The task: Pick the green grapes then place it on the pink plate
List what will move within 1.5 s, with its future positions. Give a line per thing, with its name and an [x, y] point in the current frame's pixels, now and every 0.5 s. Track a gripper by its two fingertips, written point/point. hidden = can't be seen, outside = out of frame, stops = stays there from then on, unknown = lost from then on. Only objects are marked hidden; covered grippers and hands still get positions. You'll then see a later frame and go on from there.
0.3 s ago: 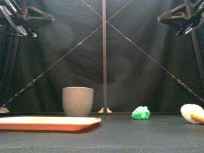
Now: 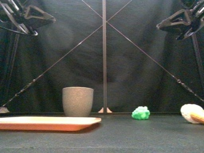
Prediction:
left gripper: [55, 19]/[55, 21] [54, 26]/[54, 28] [54, 32]/[54, 33] [54, 33]/[53, 34]
right gripper: [157, 26]/[157, 28] [141, 37]/[141, 39] [133, 69]/[139, 78] [131, 97]/[141, 102]

